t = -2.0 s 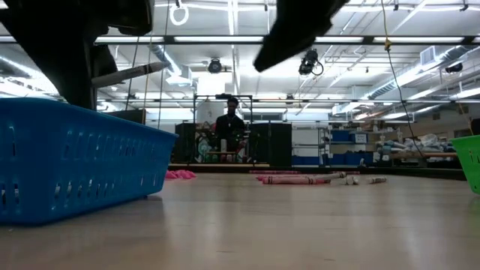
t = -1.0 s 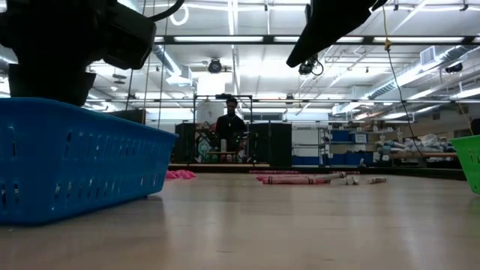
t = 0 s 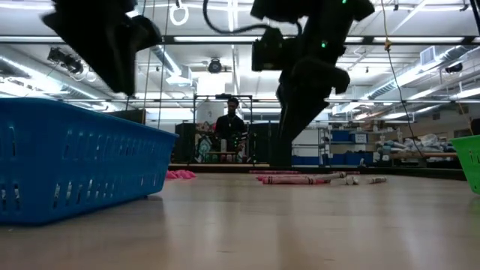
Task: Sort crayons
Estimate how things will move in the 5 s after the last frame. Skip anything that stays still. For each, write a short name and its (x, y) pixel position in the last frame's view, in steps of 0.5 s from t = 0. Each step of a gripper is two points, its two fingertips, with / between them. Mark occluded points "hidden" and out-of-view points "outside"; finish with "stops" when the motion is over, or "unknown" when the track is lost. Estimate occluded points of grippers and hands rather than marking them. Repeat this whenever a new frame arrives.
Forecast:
light pink crayon: (293, 180) (293, 180) (293, 180) (293, 180) (290, 180) (277, 160) (250, 113) (232, 88) (229, 86) (228, 84) (227, 82)
robot's left gripper: (131, 94)/(121, 92) (170, 74)/(163, 78) (164, 94)/(157, 99) (167, 89)/(163, 91) (174, 93)/(172, 94) (184, 86)/(180, 84) (199, 89)/(197, 86) (208, 72)/(205, 68) (209, 67)/(208, 64) stops
robot's right gripper: (282, 146)/(280, 144) (283, 172)/(280, 168) (284, 177)/(280, 174) (283, 186)/(281, 183) (284, 185)/(284, 185) (273, 175)/(273, 174) (227, 92)/(227, 92) (216, 76)/(217, 77) (214, 73)/(215, 74) (213, 71)/(214, 72) (220, 66)/(224, 70)

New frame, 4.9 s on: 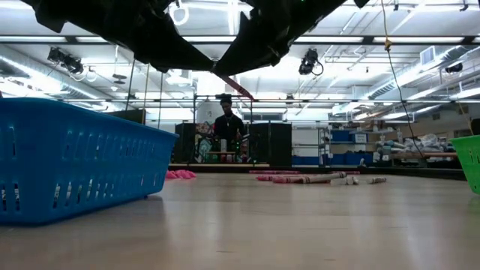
light pink crayon: (229, 83) (215, 78) (111, 60) (48, 49) hidden hidden hidden hidden hidden hidden hidden
robot's left gripper: (211, 66)/(211, 65) (199, 63)/(199, 62) (125, 52)/(123, 51) outside outside outside outside outside (9, 89)/outside (76, 100)/(60, 90) (106, 103)/(93, 98)
robot's right gripper: (216, 71)/(218, 74) (247, 46)/(251, 52) (255, 56)/(260, 61) (261, 68)/(265, 71) (276, 87)/(275, 90) (264, 86)/(263, 89) (264, 86)/(263, 89) (264, 86)/(263, 89) (278, 123)/(278, 123) (296, 148)/(298, 146) (310, 160)/(312, 158)

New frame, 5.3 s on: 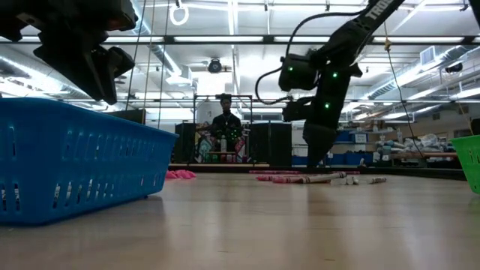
dark pink crayon: (315, 175) (315, 175) (315, 175) (281, 137) (247, 99) (218, 48) (210, 23) (211, 23) (212, 21) (228, 19) (264, 15)
robot's left gripper: (113, 103)/(101, 99) (112, 104)/(100, 100) (120, 98)/(108, 93) (165, 96)/(159, 91) (194, 62)/(193, 53) (204, 33)/(200, 17) (206, 20)/(203, 5) (212, 9)/outside (221, 9)/(221, 7) (221, 8)/(221, 6) (231, 22)/(231, 19)
robot's right gripper: (309, 171)/(310, 168) (313, 181)/(313, 178) (314, 183)/(314, 182) (299, 158)/(299, 158) (253, 109)/(253, 110) (220, 52)/(220, 53) (211, 26)/(211, 29) (210, 23)/(210, 26) (210, 22)/(211, 25) (218, 28)/(220, 37) (301, 80)/(302, 86)

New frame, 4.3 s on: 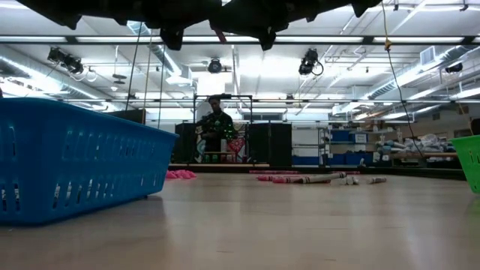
dark pink crayon: (214, 20) (250, 16) (286, 12) (307, 10) hidden hidden hidden hidden hidden hidden hidden
robot's left gripper: (221, 8)/(221, 6) (223, 10)/(222, 8) (268, 14)/(267, 10) outside outside outside outside (470, 84)/(478, 83) (381, 83)/(379, 84) (286, 87)/(283, 88) (246, 31)/(245, 30)
robot's right gripper: (210, 21)/(211, 26) (256, 45)/(257, 54) (344, 106)/(344, 108) (365, 109)/(366, 107) (363, 108)/(365, 106) (353, 105)/(355, 104) (350, 104)/(353, 104) (355, 103)/(356, 103) (364, 129)/(364, 126) (374, 132)/(372, 129) (368, 139)/(366, 137)

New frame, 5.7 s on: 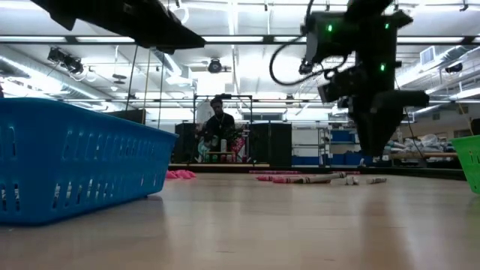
white crayon: (373, 181) (373, 181) (382, 181) (385, 180) (357, 160) (283, 121) (266, 94) (249, 67) (243, 55) (237, 53) (195, 61)
robot's left gripper: (204, 43)/(203, 42) (206, 50)/(199, 45) (206, 50)/(199, 45) (204, 54)/(197, 50) (206, 53)/(201, 45) (219, 71)/(214, 66) (233, 63)/(228, 55) (237, 45)/(233, 32) (239, 32)/(236, 20) (238, 27)/(237, 25) (210, 33)/(209, 30)
robot's right gripper: (376, 157)/(367, 153) (381, 174)/(372, 171) (395, 188)/(388, 186) (388, 183)/(387, 183) (353, 161)/(352, 161) (281, 123)/(281, 123) (254, 80)/(254, 81) (243, 60)/(243, 61) (236, 45)/(237, 47) (236, 44)/(237, 47) (249, 59)/(250, 66)

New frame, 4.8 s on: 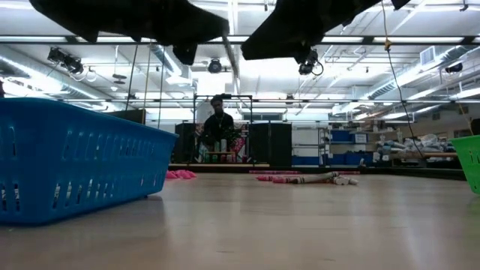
white crayon: (230, 54) (143, 71) (91, 81) hidden hidden hidden hidden hidden hidden hidden hidden
robot's left gripper: (227, 28)/(227, 27) (174, 50)/(171, 46) (104, 77)/(101, 70) (91, 132)/(90, 127) (93, 148)/(92, 133) (98, 121)/(92, 92) (142, 71)/(129, 48) (139, 47)/(124, 37) (151, 56)/(142, 49) (162, 41)/(156, 34) (158, 45)/(150, 40)
robot's right gripper: (242, 50)/(244, 57) (263, 80)/(264, 85) (271, 92)/(271, 95) (267, 92)/(266, 92) (265, 95)/(264, 94) (265, 96)/(264, 94) (279, 116)/(280, 113) (296, 148)/(298, 146) (302, 151)/(303, 150) (316, 138)/(317, 136) (329, 144)/(330, 144)

